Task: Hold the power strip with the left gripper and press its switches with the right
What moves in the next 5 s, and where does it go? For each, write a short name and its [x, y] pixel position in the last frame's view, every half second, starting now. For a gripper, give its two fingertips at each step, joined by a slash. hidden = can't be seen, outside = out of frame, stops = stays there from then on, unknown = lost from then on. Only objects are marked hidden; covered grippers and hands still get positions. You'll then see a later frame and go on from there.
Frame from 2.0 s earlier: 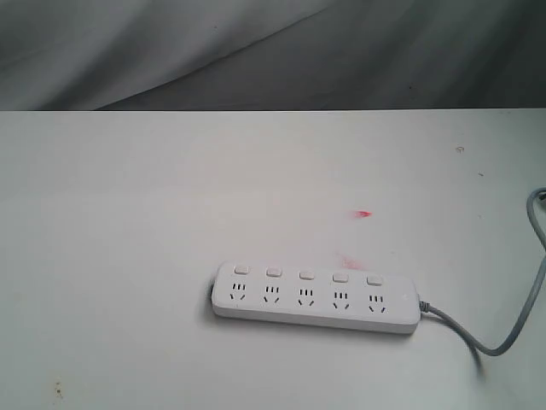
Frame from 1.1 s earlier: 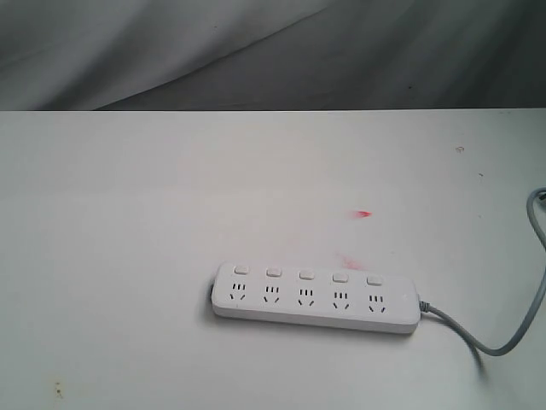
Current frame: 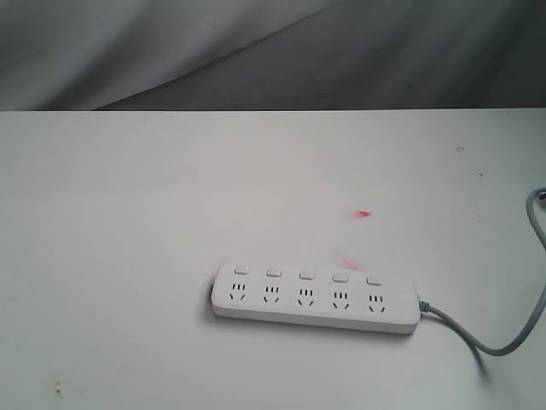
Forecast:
robot's left gripper: outside outside [18, 80]/[18, 80] [36, 151]/[36, 152] [35, 158]/[35, 158] [53, 220]/[53, 220] [123, 203]/[123, 204] [188, 240]/[185, 246] [224, 219]/[187, 286] [251, 245]/[218, 310] [253, 250]/[228, 313]

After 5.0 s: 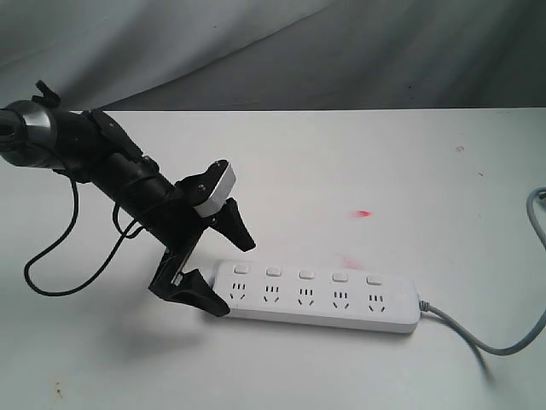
robot's left gripper: [253, 250]/[228, 313] [252, 258]/[228, 319] [249, 265]/[231, 310] stops

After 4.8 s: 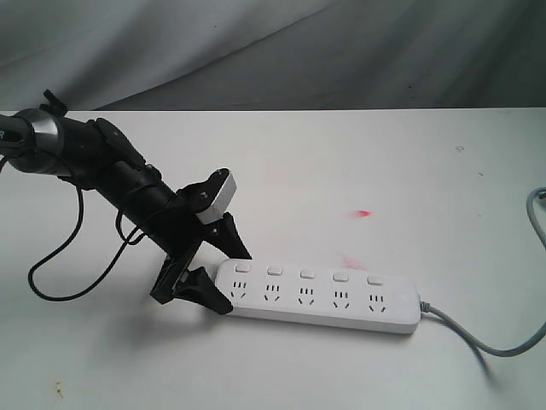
robot's right gripper: outside outside outside outside outside [482, 39]/[482, 39] [319, 169]/[321, 164] [262, 238]/[271, 209] [252, 249]/[261, 220] [239, 258]/[246, 227] [233, 267]/[240, 235]

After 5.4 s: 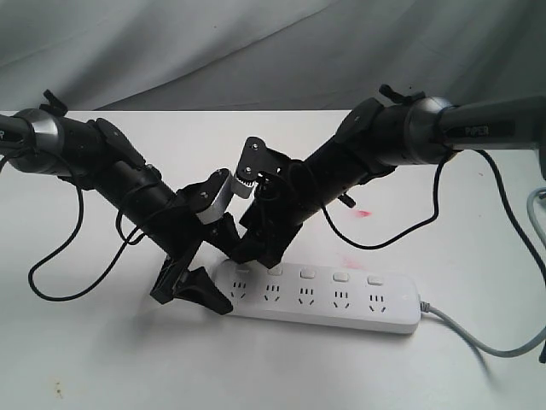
robot's right gripper: [234, 260]/[243, 228] [235, 261]/[244, 230] [233, 257]/[242, 226] [237, 266]/[246, 235] [242, 266]/[250, 234] [233, 267]/[243, 236] [236, 269]/[245, 237] [237, 272]/[245, 239] [245, 249]/[250, 216] [268, 255]/[275, 222] [266, 261]/[274, 229]

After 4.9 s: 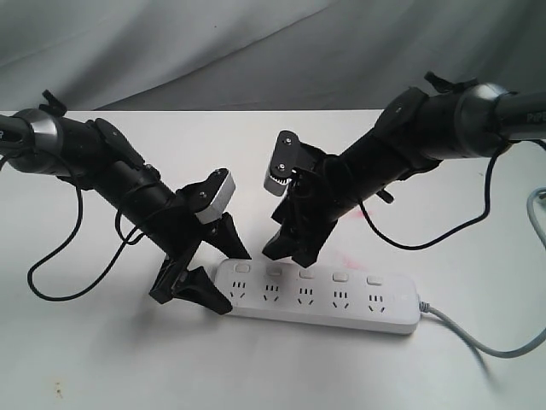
robot's right gripper: [265, 256]/[274, 223] [265, 267]/[273, 234] [265, 271]/[273, 239] [271, 272]/[278, 239] [261, 268]/[269, 235] [293, 248]/[303, 216] [298, 270]/[308, 238] [299, 276]/[310, 246] [297, 271]/[308, 240] [331, 242]/[342, 211] [330, 261]/[341, 230]

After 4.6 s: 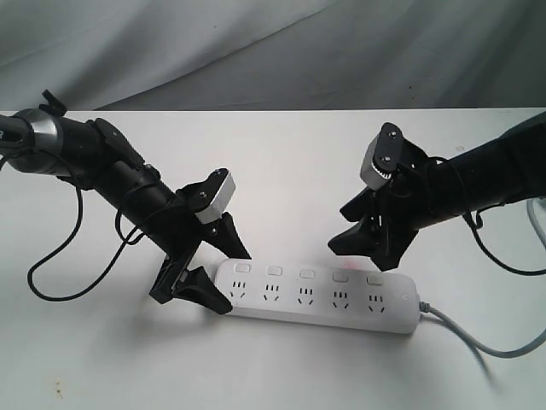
robot's right gripper: [330, 248]/[341, 217] [330, 264]/[341, 234] [329, 273]/[341, 243] [329, 282]/[341, 252] [347, 227]/[361, 196] [361, 249]/[375, 217] [361, 274]/[375, 243] [364, 278]/[379, 249] [370, 282]/[385, 252] [369, 277]/[385, 248] [403, 117]/[440, 87]

